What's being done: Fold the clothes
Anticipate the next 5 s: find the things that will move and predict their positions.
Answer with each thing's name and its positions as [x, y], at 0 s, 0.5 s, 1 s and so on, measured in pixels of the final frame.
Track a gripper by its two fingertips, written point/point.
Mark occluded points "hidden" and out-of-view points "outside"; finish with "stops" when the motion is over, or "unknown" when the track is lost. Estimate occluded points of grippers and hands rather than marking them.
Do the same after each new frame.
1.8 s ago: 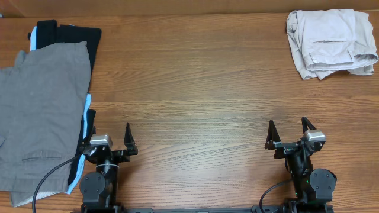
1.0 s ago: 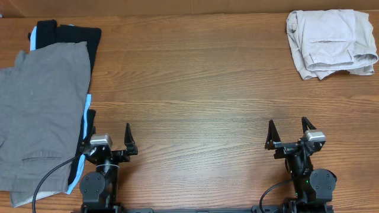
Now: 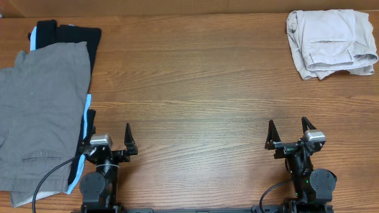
grey shorts: [40, 120] [40, 120] [40, 120] [40, 120] [40, 120] [40, 120] [40, 120] [40, 120] [40, 120] [40, 120] [58, 114]
robot's left gripper: [96, 127]/[127, 124] [96, 127]/[127, 124] [96, 127]/[127, 124] [96, 127]/[127, 124] [96, 127]/[127, 124] [98, 121]/[131, 122] [89, 96]/[127, 100] [95, 64]/[129, 69] [65, 67]/[83, 65] [79, 92]/[90, 91] [84, 94]/[84, 94]
robot's right gripper: [271, 121]/[302, 118] [271, 121]/[302, 118] [271, 121]/[302, 118] [271, 121]/[302, 118] [271, 121]/[302, 118] [270, 121]/[301, 112] [284, 123]/[322, 110] [270, 83]/[301, 80] [252, 85]/[273, 85] [250, 87]/[269, 88] [251, 87]/[269, 88]

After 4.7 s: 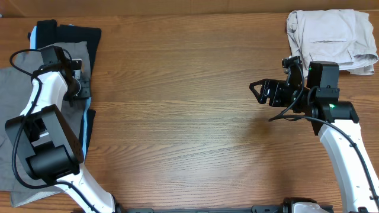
grey shorts: [40, 120] [69, 111] [98, 102] [129, 94] [165, 85] [178, 80] [177, 80] [175, 80] stops
black garment with light blue trim: [47, 101] [56, 100] [64, 100] [71, 99] [71, 99] [71, 99] [67, 99] [61, 99] stops
robot's left gripper: [81, 94]/[87, 94] [85, 94]/[85, 94] [119, 58]/[119, 58] [181, 52]/[181, 52] [211, 44]/[227, 52] [133, 60]/[159, 59] [122, 104]/[138, 100] [95, 108]/[119, 101] [109, 96]/[134, 93] [113, 93]/[137, 93] [117, 102]/[129, 103]

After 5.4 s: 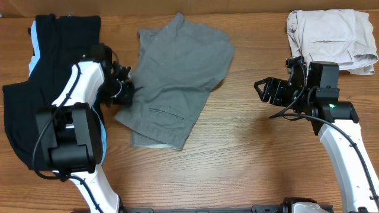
grey shorts: [175, 80] [176, 82] [195, 90] [211, 96] [217, 94] [219, 93] [219, 93] [219, 93] [219, 93] [216, 91] [216, 84]
robot's left gripper: [134, 101]/[134, 101] [191, 74]/[191, 74] [254, 94]/[254, 94] [277, 95]/[286, 109] [226, 51]/[249, 68] [161, 77]/[189, 83] [152, 120]/[180, 122] [153, 148]/[181, 150] [158, 156]/[183, 160] [167, 154]/[167, 154] [156, 119]/[156, 119]
robot's right gripper: [255, 85]/[272, 88] [268, 85]/[283, 90] [346, 85]/[359, 99] [352, 87]/[365, 101] [329, 98]/[344, 112] [309, 111]/[328, 126] [311, 110]/[329, 124] [311, 109]/[328, 123] [313, 110]/[327, 122] [289, 113]/[300, 120] [267, 126]/[279, 132]

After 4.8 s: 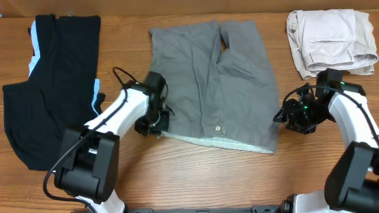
grey shorts: [216, 86] [216, 80] [223, 64] [229, 47] [215, 88] [207, 120] [205, 113] [205, 100] [205, 97] stops
robot's left gripper: [159, 132]/[159, 132] [156, 114]/[156, 114] [154, 96]/[154, 96] [136, 13]/[136, 13] [90, 40]/[91, 40] [93, 88]/[93, 88] [135, 60]/[135, 60] [131, 33]/[157, 29] [128, 20]/[160, 22] [120, 22]/[153, 26] [123, 18]/[155, 23]
robot's right gripper: [273, 121]/[285, 127] [255, 140]/[266, 145] [260, 137]/[261, 137] [326, 62]/[326, 62] [353, 89]/[353, 89] [312, 117]/[312, 117] [285, 68]/[285, 68] [254, 31]/[276, 35] [247, 55]/[271, 62] [241, 90]/[262, 96] [246, 111]/[262, 117]

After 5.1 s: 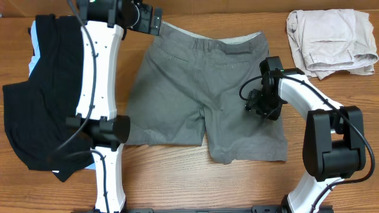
grey shorts: [205, 96] [222, 99] [222, 99] [221, 100] [211, 100] [184, 96] [183, 96] [182, 96] [181, 95] [189, 95] [192, 95]
robot's left gripper: [126, 18]/[158, 24] [143, 21]/[168, 27] [158, 31]/[178, 37] [173, 45]/[174, 45] [135, 61]/[135, 61] [100, 71]/[121, 64] [95, 6]/[125, 5] [137, 2]/[166, 16] [166, 15]/[189, 28] [162, 34]/[184, 45] [152, 51]/[168, 58]
robot's right gripper: [249, 111]/[265, 117] [275, 109]/[289, 117] [270, 100]/[289, 109] [268, 90]/[288, 98] [263, 90]/[280, 97] [253, 103]/[271, 110] [242, 125]/[242, 125] [253, 122]/[253, 122] [261, 106]/[261, 106] [274, 99]/[286, 108] [273, 86]/[290, 95]

